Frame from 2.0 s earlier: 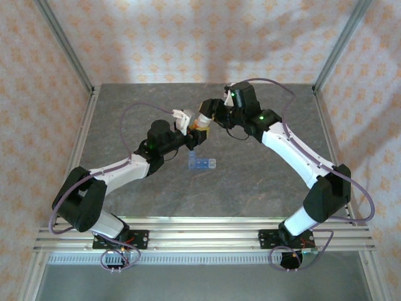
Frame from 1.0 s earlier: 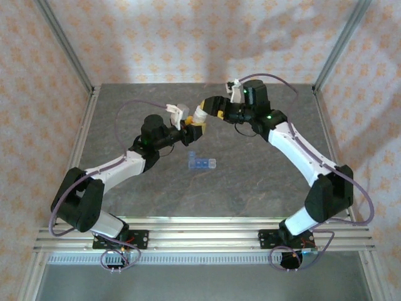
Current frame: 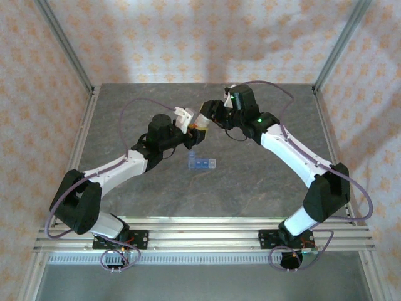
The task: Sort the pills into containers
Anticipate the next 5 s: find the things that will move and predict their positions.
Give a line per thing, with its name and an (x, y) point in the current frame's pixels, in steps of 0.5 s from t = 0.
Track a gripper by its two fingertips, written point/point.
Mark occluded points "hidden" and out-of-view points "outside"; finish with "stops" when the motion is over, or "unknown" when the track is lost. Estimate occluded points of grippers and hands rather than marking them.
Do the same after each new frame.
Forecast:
robot's right gripper: (202, 110)/(209, 115) (204, 110)/(209, 112) (207, 106)/(219, 112) (203, 103)/(215, 112) (201, 110)/(207, 114) (205, 112)/(210, 114) (208, 106)/(219, 111) (209, 105)/(221, 115) (202, 111)/(211, 118) (205, 113)/(210, 116) (208, 108)/(220, 115)

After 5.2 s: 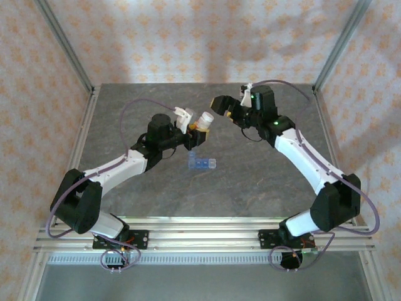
robot's right gripper: (213, 105)/(228, 114) (213, 105)/(225, 114) (202, 112)/(213, 119) (203, 114)/(210, 118) (205, 113)/(210, 114) (204, 109)/(216, 112) (208, 102)/(220, 112) (202, 109)/(213, 118) (202, 111)/(210, 117) (202, 113)/(208, 117) (203, 113)/(208, 114)

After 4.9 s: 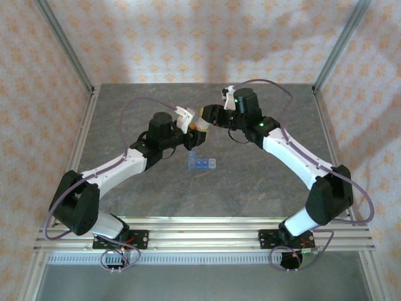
white pill bottle with orange label: (200, 128) (201, 128) (201, 129) (200, 129) (198, 128) (199, 129) (200, 130) (202, 134) (197, 134) (193, 131) (190, 128)
white bottle cap: (206, 117) (208, 117) (208, 118) (207, 117) (205, 116) (206, 117) (209, 116) (221, 112) (234, 139) (240, 147) (246, 156)
robot's left gripper: (201, 126)/(208, 131) (206, 127)/(211, 132) (207, 128)/(211, 133) (197, 125)/(204, 131) (195, 124)/(202, 130) (196, 125)/(204, 131) (198, 126)/(205, 132) (203, 132)/(209, 138) (196, 131)/(203, 136) (189, 127)/(197, 132) (188, 127)/(196, 131)
robot's right gripper: (202, 113)/(208, 115) (203, 113)/(207, 114) (203, 115)/(209, 116) (208, 107)/(219, 116) (202, 110)/(213, 120) (199, 113)/(207, 119) (201, 114)/(207, 117) (215, 110)/(220, 112) (231, 138)/(238, 141) (243, 149)/(250, 151) (243, 154)/(256, 157)

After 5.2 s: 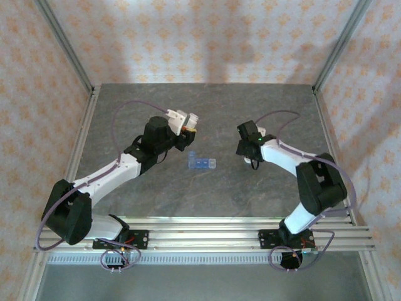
white pill bottle with orange label: (189, 127) (177, 119) (170, 116) (167, 115) (167, 115) (168, 115) (175, 123) (186, 140) (190, 153) (194, 159) (196, 162)
blue pill organizer: (202, 162) (202, 162) (202, 162) (202, 163) (212, 163) stops
robot's left gripper: (186, 125)/(194, 130) (174, 118)/(183, 122) (165, 115)/(174, 118) (164, 115)/(173, 117) (164, 115)/(173, 117) (165, 115)/(173, 118) (170, 122)/(178, 125) (187, 139)/(194, 144) (189, 153)/(196, 158) (192, 164)/(199, 168) (194, 164)/(201, 169)
robot's right gripper: (243, 150)/(257, 153) (207, 150)/(224, 148) (185, 160)/(206, 154) (187, 162)/(207, 155) (201, 157)/(221, 153) (199, 151)/(220, 147) (211, 135)/(234, 137) (224, 141)/(245, 147) (222, 149)/(243, 155) (222, 156)/(242, 161) (221, 157)/(241, 162)

